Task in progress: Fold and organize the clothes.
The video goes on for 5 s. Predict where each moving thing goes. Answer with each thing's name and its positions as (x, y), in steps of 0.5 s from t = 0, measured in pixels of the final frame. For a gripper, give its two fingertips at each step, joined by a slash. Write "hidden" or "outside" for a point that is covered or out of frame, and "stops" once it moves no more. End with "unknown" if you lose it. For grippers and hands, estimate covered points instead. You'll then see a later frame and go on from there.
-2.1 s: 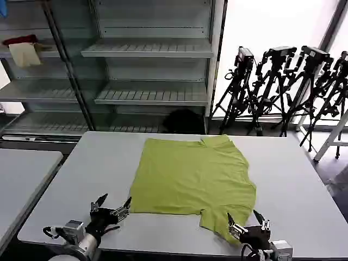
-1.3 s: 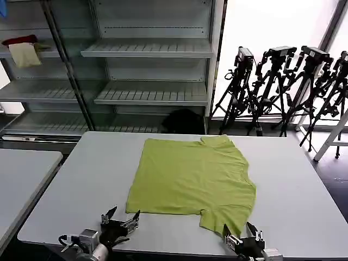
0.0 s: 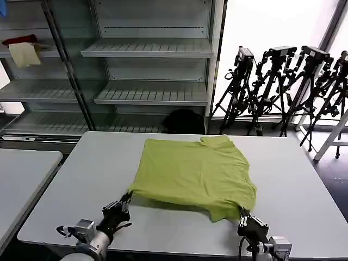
green T-shirt: (197, 176) (195, 167) (194, 165) (194, 165) (194, 165) (194, 165) (196, 166) (198, 167) (199, 169) (200, 171) (201, 172)
robot's left gripper: (130, 190)/(130, 190) (134, 178)/(134, 178) (131, 170)/(145, 171) (129, 168)/(146, 169) (133, 172)/(151, 174) (136, 177)/(152, 179) (144, 181)/(144, 181) (144, 182)/(144, 182) (129, 184)/(147, 187) (128, 182)/(147, 185) (140, 182)/(140, 182)
robot's right gripper: (241, 196)/(241, 196) (235, 173)/(235, 173) (222, 166)/(240, 166) (225, 164)/(243, 165) (244, 174)/(263, 175) (256, 183)/(258, 183) (254, 188)/(254, 188) (256, 189)/(256, 189) (254, 193)/(254, 193) stops

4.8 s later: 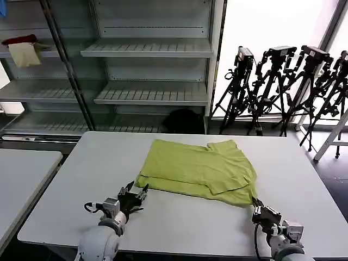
green T-shirt: (201, 172) (201, 172) (194, 175) (178, 187) (171, 190) stops
robot's left gripper: (141, 182)/(141, 182) (140, 182)/(140, 182) (131, 183)/(131, 183) (114, 205)/(114, 205) (94, 212)/(116, 211) (79, 205)/(102, 201) (104, 165)/(125, 165) (123, 151)/(140, 154) (120, 155)/(136, 157) (116, 156)/(132, 158) (122, 161)/(122, 161)
robot's right gripper: (254, 195)/(254, 195) (253, 195)/(253, 195) (248, 197)/(248, 197) (233, 205)/(233, 205) (219, 212)/(240, 211) (235, 197)/(258, 199) (227, 158)/(247, 159) (207, 148)/(223, 147) (206, 151)/(221, 149) (206, 152)/(221, 150) (211, 155)/(211, 155)

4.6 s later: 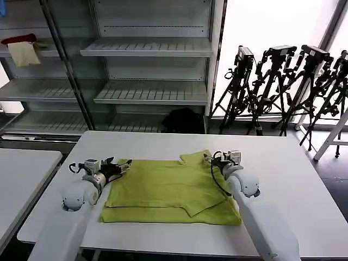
green T-shirt: (172, 191) (172, 191) (172, 190) (172, 191) (171, 192) (171, 199) (172, 205) (174, 206) (175, 206) (175, 206) (170, 205)
robot's left gripper: (115, 157)/(131, 158) (122, 161)/(122, 161) (126, 162)/(126, 162) (127, 157)/(127, 157) (125, 156)/(125, 156) (122, 170)/(122, 170) (119, 183)/(119, 183) (110, 184)/(128, 188) (108, 186)/(126, 188) (116, 195)/(116, 195) (119, 196)/(119, 196)
robot's right gripper: (205, 152)/(220, 151) (211, 155)/(211, 155) (211, 156)/(211, 156) (210, 149)/(210, 149) (211, 157)/(211, 157) (219, 180)/(219, 180) (224, 192)/(224, 192) (222, 197)/(241, 195) (237, 167)/(258, 168) (252, 147)/(272, 150) (254, 150)/(275, 153)

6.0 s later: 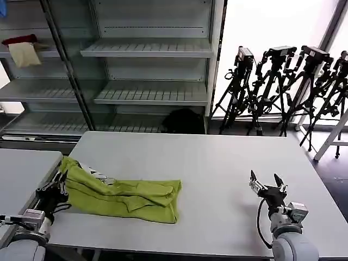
green T-shirt: (119, 196) (132, 197) (145, 199) (148, 200) (148, 201) (148, 201) (148, 201) (148, 201) (148, 201) (103, 188) (48, 171)
robot's left gripper: (64, 171)/(64, 171) (123, 170)/(123, 170) (159, 180)/(159, 180) (162, 187)/(180, 189) (165, 189)/(184, 190) (111, 180)/(130, 180) (108, 187)/(126, 187) (121, 194)/(121, 194) (125, 195)/(125, 195) (90, 177)/(90, 177) (34, 157)/(34, 157)

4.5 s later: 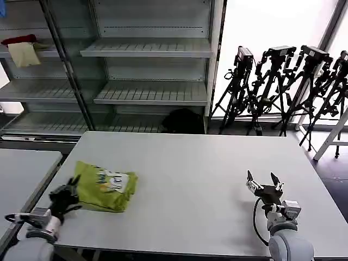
green T-shirt: (103, 188) (48, 171) (73, 181) (127, 178) (142, 184) (142, 184) (142, 184) (146, 184) (165, 184) (178, 185) (185, 186)
robot's left gripper: (90, 177)/(90, 177) (34, 157)/(34, 157) (78, 169)/(79, 169) (130, 162)/(150, 171) (161, 165)/(181, 173) (127, 154)/(149, 160) (104, 160)/(126, 162) (97, 162)/(119, 163) (97, 164)/(118, 165) (98, 165)/(120, 166) (94, 165)/(115, 166)
robot's right gripper: (250, 169)/(270, 170) (249, 171)/(269, 172) (252, 175)/(272, 176) (250, 173)/(270, 175) (233, 172)/(252, 173) (191, 175)/(208, 177) (173, 181)/(173, 181) (170, 181)/(170, 181) (181, 179)/(181, 179) (205, 176)/(220, 182) (245, 165)/(264, 167)

